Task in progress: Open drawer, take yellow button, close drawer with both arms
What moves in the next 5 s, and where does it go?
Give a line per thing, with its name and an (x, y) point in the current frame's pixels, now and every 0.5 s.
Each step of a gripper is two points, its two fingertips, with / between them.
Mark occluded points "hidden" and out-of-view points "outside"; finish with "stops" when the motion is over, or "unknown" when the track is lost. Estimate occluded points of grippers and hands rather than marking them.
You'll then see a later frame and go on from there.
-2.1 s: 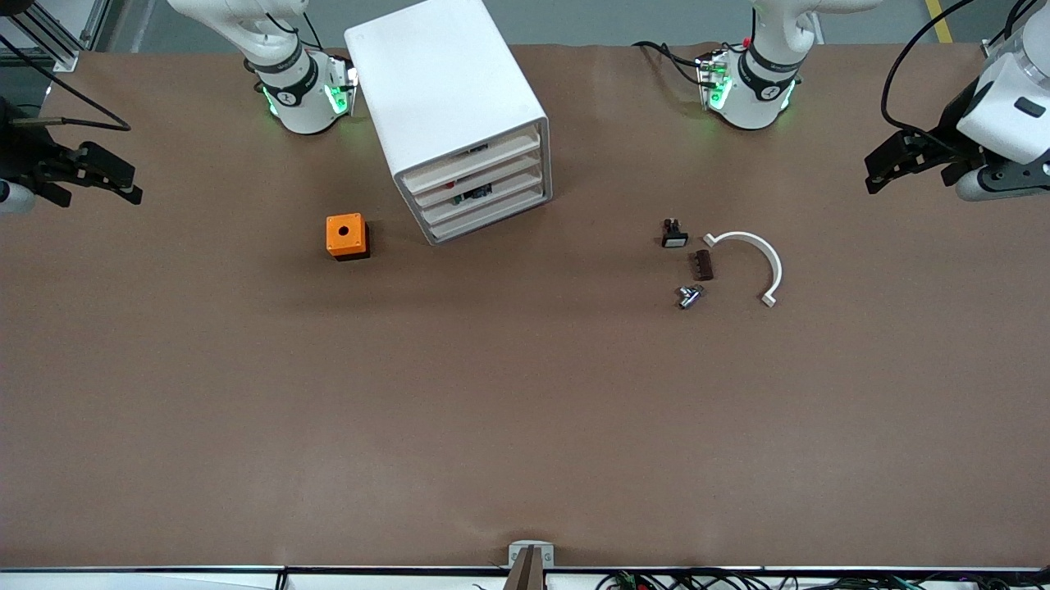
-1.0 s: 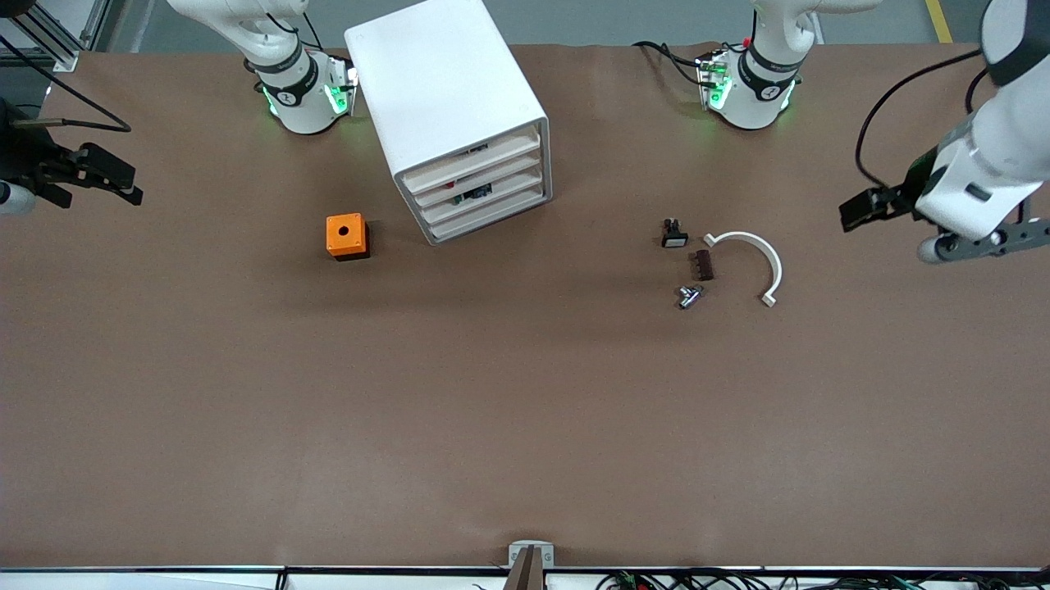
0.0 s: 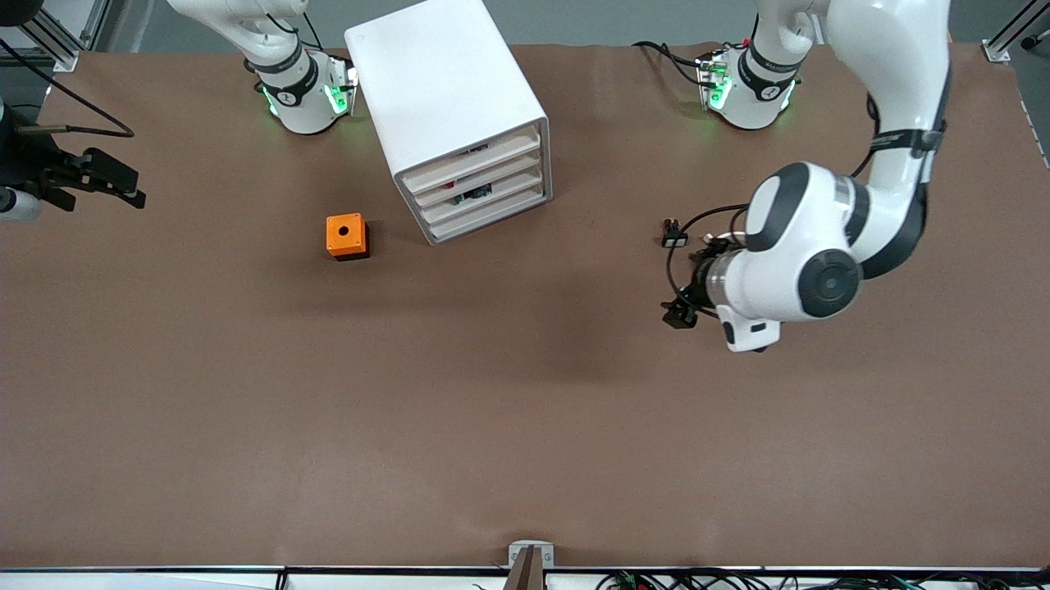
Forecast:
white cabinet drawer: (448, 97) (448, 97) (448, 97) (448, 97) (448, 97) (448, 97) (454, 112) (472, 158) (483, 183) (495, 209) (495, 210)
yellow button with dark body: hidden hidden hidden hidden hidden hidden hidden (486, 189) (498, 216) (511, 243) (513, 242)
robot's left gripper: (667, 305)/(693, 262) (600, 291)/(607, 242) (547, 262)/(540, 220) (520, 204)/(513, 172) (498, 175)/(493, 155) (491, 159)/(489, 153) (492, 164)/(490, 159) (519, 231)/(517, 226) (536, 263)/(535, 257) (554, 292)/(547, 257) (593, 314)/(586, 272)
robot's right gripper: (76, 205)/(141, 202) (72, 205)/(137, 202) (61, 223)/(126, 222) (63, 251)/(126, 251) (78, 267)/(136, 267) (88, 266)/(145, 272) (165, 249)/(211, 278) (272, 223)/(310, 262) (387, 195)/(413, 240) (463, 209)/(482, 253) (492, 220)/(507, 264)

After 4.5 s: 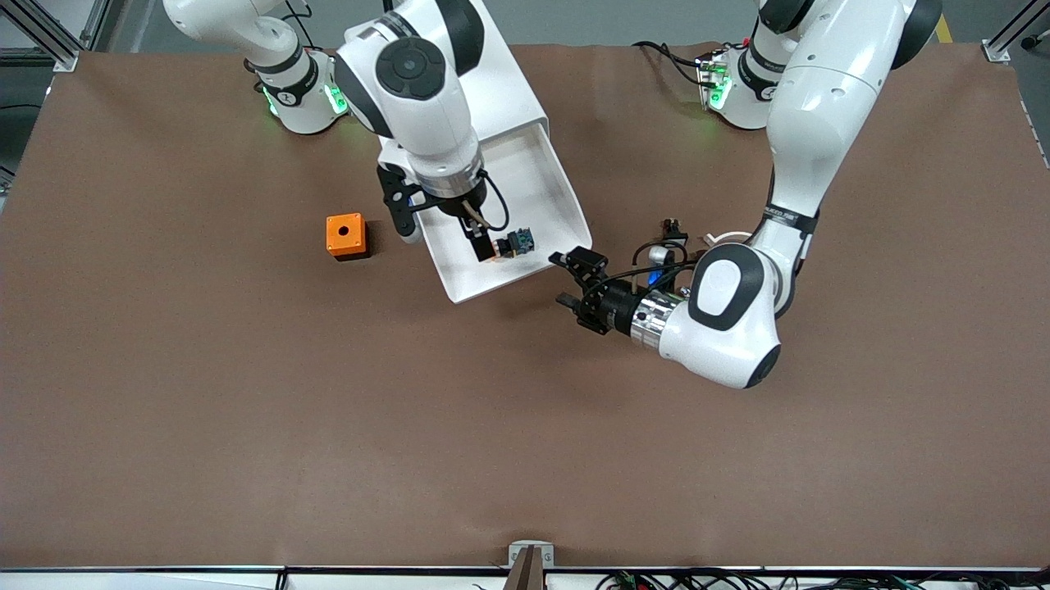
white cabinet drawer: (495, 210) (495, 210) (495, 210) (495, 210) (495, 210) (495, 210) (478, 170) (459, 126) (448, 97) stops
yellow button with dark body: (512, 244) (513, 241) (514, 239) (515, 236) (397, 271) (276, 307) (213, 329) (180, 346) (205, 354) (220, 359) (220, 359)
robot's left gripper: (556, 294)/(549, 258) (594, 315)/(587, 272) (613, 327)/(615, 277) (623, 323)/(647, 278) (585, 318)/(624, 287) (525, 315)/(567, 294) (494, 261)/(535, 241) (471, 208)/(512, 189) (461, 186)/(501, 168) (486, 229)/(527, 208) (651, 334)/(695, 305)
robot's right gripper: (465, 210)/(483, 254) (492, 221)/(508, 264) (502, 227)/(514, 260) (514, 226)/(522, 245) (434, 243)/(451, 259) (269, 299)/(291, 308) (180, 335)/(202, 339) (178, 344)/(198, 346) (201, 352)/(219, 353) (203, 360)/(234, 361) (173, 344)/(218, 347)

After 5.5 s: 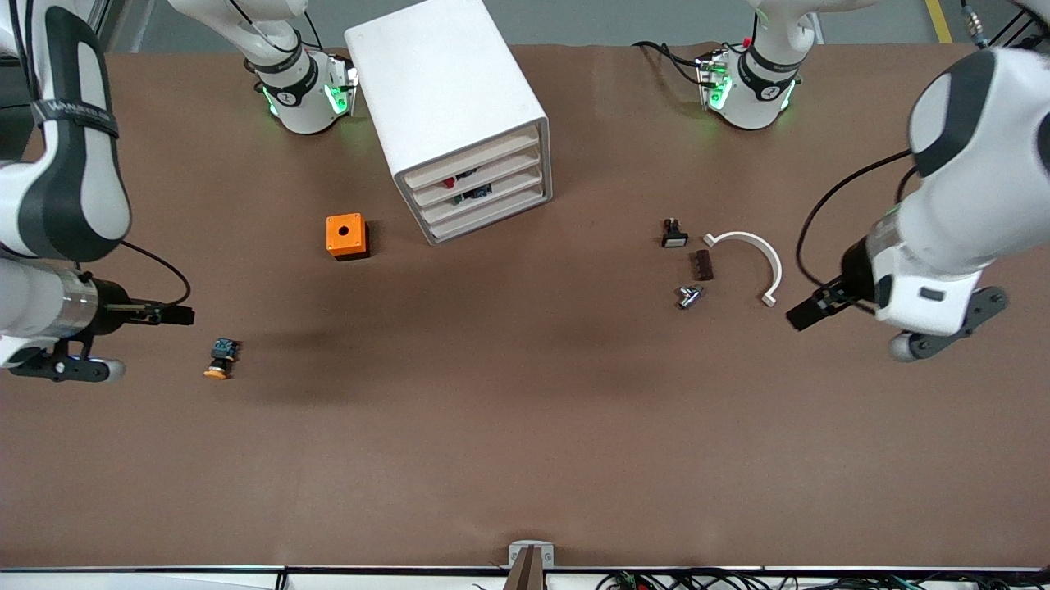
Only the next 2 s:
robot's left gripper: (791, 322)/(841, 291) (867, 263)/(929, 240) (907, 208)/(975, 195) (890, 193)/(958, 185) (874, 190)/(942, 184)
robot's right gripper: (136, 313)/(190, 317) (79, 271)/(142, 276) (74, 267)/(136, 273) (67, 250)/(131, 256) (60, 226)/(125, 232)

